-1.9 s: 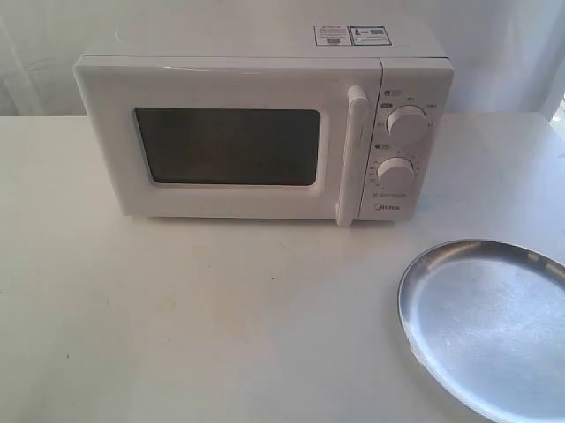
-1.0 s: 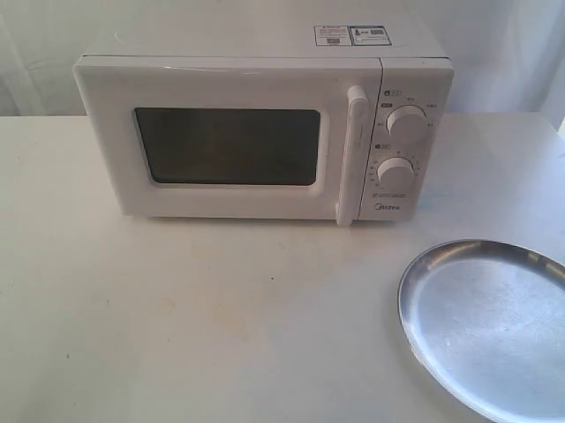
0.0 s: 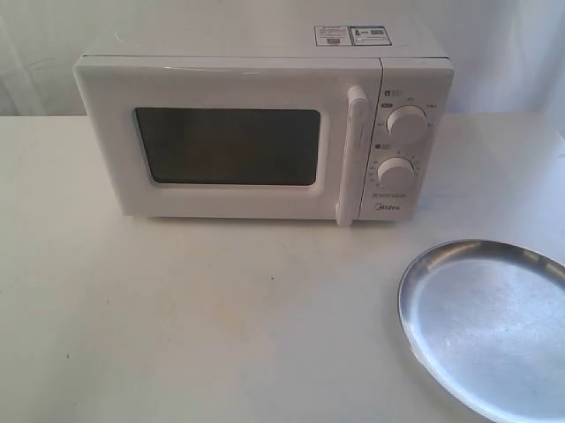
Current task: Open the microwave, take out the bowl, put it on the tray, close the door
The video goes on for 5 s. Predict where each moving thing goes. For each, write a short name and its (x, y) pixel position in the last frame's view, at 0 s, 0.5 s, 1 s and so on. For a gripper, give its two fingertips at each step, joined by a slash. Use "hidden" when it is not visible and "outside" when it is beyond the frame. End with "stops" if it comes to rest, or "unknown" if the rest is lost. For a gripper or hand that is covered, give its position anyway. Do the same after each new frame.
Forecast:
white microwave door: (230, 139) (230, 139) (230, 139) (230, 139) (230, 139) (230, 139) (229, 149) (230, 150) (230, 150) (221, 161) (201, 188)
robot's right gripper: outside outside (368, 103)/(368, 103) (390, 142)/(390, 142) (386, 150)/(392, 143) (331, 175)/(350, 153) (325, 198)/(330, 186) (341, 203)/(353, 178) (383, 201)/(383, 199) (436, 56)/(436, 56) (354, 112)/(354, 112)

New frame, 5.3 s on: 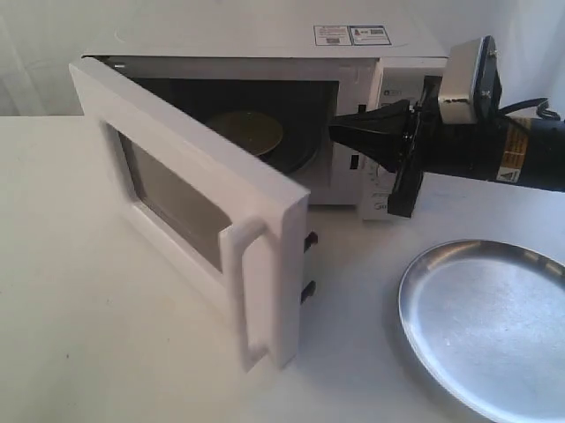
white microwave door: (189, 204) (99, 253) (55, 238) stops
cream bowl: (240, 141) (240, 141) (240, 141) (235, 136) (210, 133) (291, 180) (460, 268) (460, 267) (466, 281) (469, 285) (471, 285)
robot's right gripper: (341, 124)/(341, 124) (289, 147)/(289, 147) (240, 155)/(260, 116) (244, 169)/(260, 144) (202, 162)/(203, 159) (305, 208)/(306, 206) (435, 285)/(438, 283) (421, 290)/(424, 288) (426, 287)/(451, 274) (419, 208)/(425, 204) (438, 182)/(438, 182)

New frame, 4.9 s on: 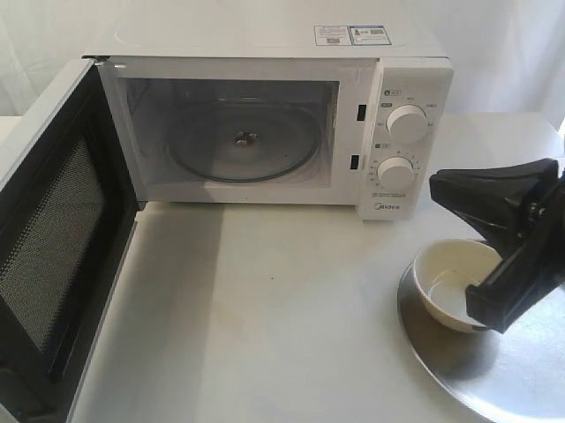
white microwave door: (55, 238) (63, 244) (74, 251) (123, 220) (199, 166) (230, 147) (229, 136) (229, 129) stops
robot's left gripper: outside outside (42, 74)/(45, 74) (160, 55)/(162, 54) (258, 125)/(261, 126) (337, 99)/(339, 101) (365, 55)/(367, 56) (406, 39)/(408, 41) outside (27, 66)/(31, 67) (41, 164)/(45, 164)
robot's right gripper: (438, 183)/(439, 182) (436, 184)/(436, 184) (419, 198)/(419, 198) (416, 202)/(416, 202) (415, 202)/(415, 202) (416, 201)/(416, 201) (434, 221)/(434, 221) (427, 226)/(427, 226) (427, 229)/(427, 229) (424, 236)/(424, 236) (421, 290)/(421, 290)

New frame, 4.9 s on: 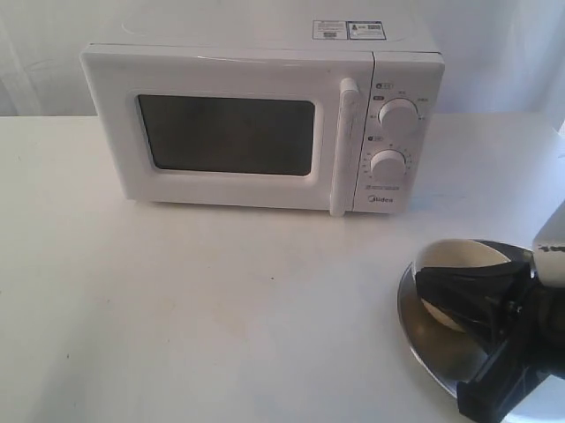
robot's left gripper: (23, 132)/(27, 132) (63, 222)/(66, 222) (56, 222)/(59, 222) outside (21, 255)/(25, 255) (10, 230)/(14, 230) (38, 229)/(41, 230) outside outside outside outside
robot's right gripper: (422, 282)/(422, 282) (416, 306)/(416, 306) stops

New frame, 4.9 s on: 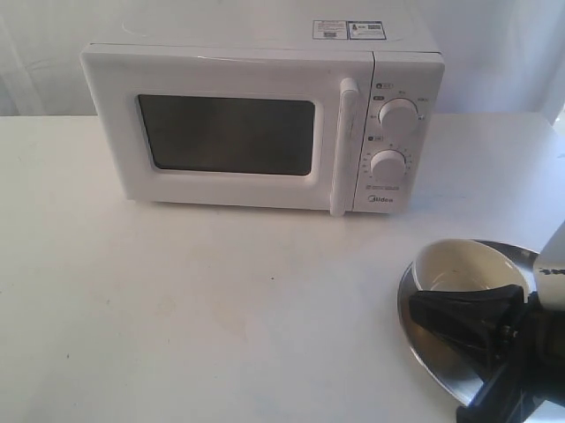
robot's right gripper: (416, 305)/(416, 305) (417, 312)/(417, 311) (505, 312)/(505, 312) (509, 324)/(509, 324) outside outside outside stops

